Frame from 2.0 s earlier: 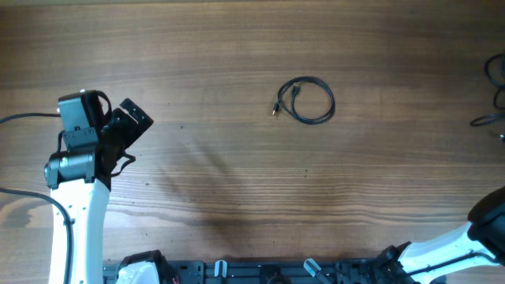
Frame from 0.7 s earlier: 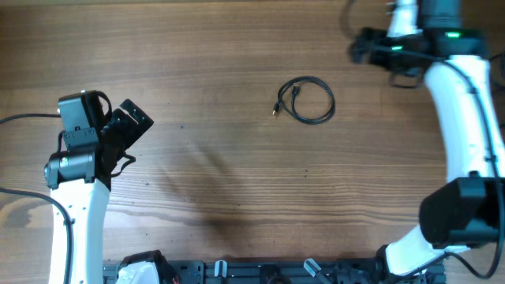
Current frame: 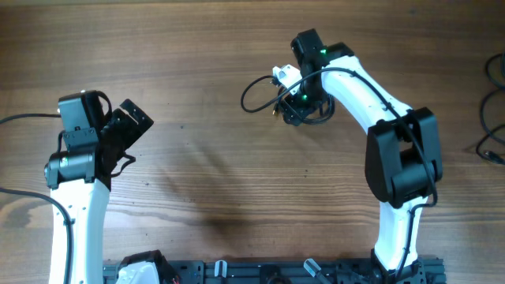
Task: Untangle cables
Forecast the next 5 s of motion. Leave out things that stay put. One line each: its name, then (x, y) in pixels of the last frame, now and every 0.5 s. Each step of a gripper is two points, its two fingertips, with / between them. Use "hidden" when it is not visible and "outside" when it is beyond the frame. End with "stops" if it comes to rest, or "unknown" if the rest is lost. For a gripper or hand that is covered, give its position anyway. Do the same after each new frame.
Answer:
coiled black cable: (305, 100) (305, 100) (325, 112) (389, 89) (453, 66) stops
robot's right gripper: (288, 121)/(305, 106) (296, 120)/(304, 114) (308, 116)/(309, 116) (387, 28)/(388, 28) (436, 46)/(437, 46) (438, 49)/(438, 49) (422, 53)/(460, 57) (402, 12)/(454, 12) (397, 29)/(447, 36) (397, 25)/(446, 32) (378, 72)/(428, 68)

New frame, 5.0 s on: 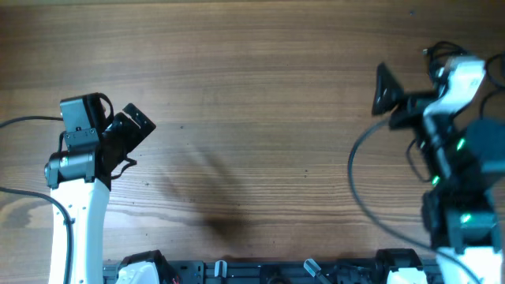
robot's left gripper: (115, 146)/(145, 118) (116, 146)/(145, 118) (116, 146)/(145, 118) (116, 146)/(145, 118) (115, 145)/(145, 117) (104, 137)/(141, 121) (123, 143)/(161, 137) (128, 146)/(170, 145) (134, 151)/(174, 149) stops
robot's right gripper: (378, 72)/(428, 68) (364, 136)/(407, 130) (358, 146)/(397, 143) stops

